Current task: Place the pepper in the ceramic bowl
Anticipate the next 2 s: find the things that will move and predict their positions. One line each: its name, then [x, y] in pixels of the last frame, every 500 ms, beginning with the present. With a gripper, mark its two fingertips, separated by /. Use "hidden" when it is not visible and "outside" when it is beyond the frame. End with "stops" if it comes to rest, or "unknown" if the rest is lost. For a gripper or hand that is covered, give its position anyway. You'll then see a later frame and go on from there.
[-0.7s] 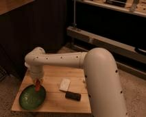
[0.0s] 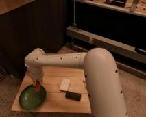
robot's right gripper: [37, 85]/[36, 85] [40, 85]/[34, 86] [40, 86]/[34, 87] [41, 86]/[32, 87] [42, 86]/[31, 88]

